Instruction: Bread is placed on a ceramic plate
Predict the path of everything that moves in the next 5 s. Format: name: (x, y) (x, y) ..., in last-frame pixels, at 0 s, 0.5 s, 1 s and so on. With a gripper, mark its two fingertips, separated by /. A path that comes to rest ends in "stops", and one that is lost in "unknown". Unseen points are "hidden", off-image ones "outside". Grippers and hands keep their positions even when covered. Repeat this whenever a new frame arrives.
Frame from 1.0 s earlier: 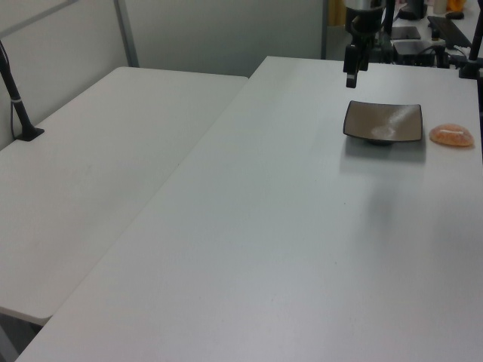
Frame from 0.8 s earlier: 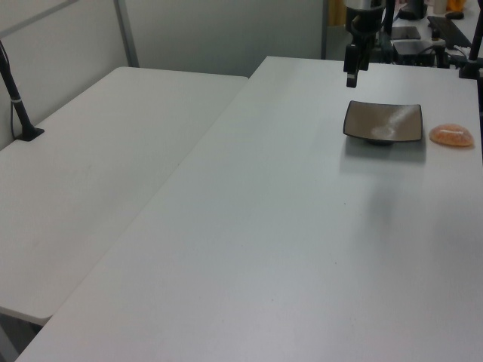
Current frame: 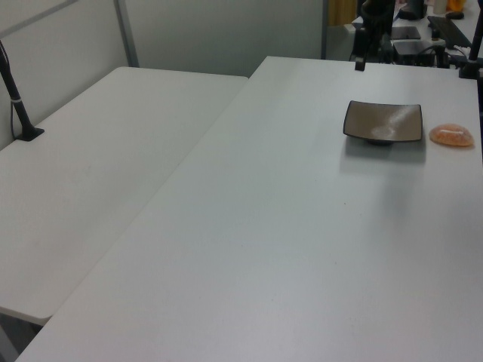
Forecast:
bread roll: (451, 135) (451, 135) (451, 135) (451, 135) (451, 135) (452, 135) (452, 135) (453, 133) (449, 114) (425, 94) (391, 103)
gripper: (373, 56)/(361, 70) (416, 53)/(407, 68) (450, 73)/(440, 88) (457, 100)/(447, 118) (455, 109)/(447, 127) (457, 118)/(450, 137) (459, 124)/(452, 139) (457, 130)/(456, 134) (463, 111)/(461, 115) (430, 89)/(427, 91) (386, 99)/(383, 101)

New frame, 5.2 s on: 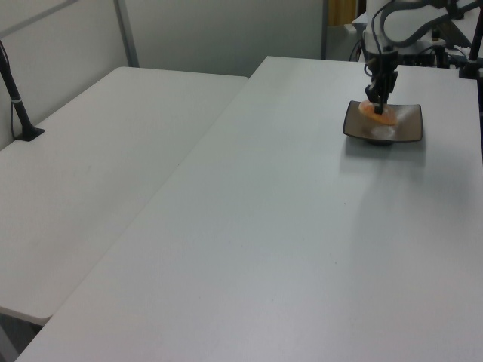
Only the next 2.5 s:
bread roll: (377, 113) (378, 125) stops
gripper: (382, 111)/(379, 113) (387, 112)/(376, 122) (385, 100)/(368, 114) (370, 66)/(352, 79) (364, 65)/(349, 81) (364, 67)/(352, 80)

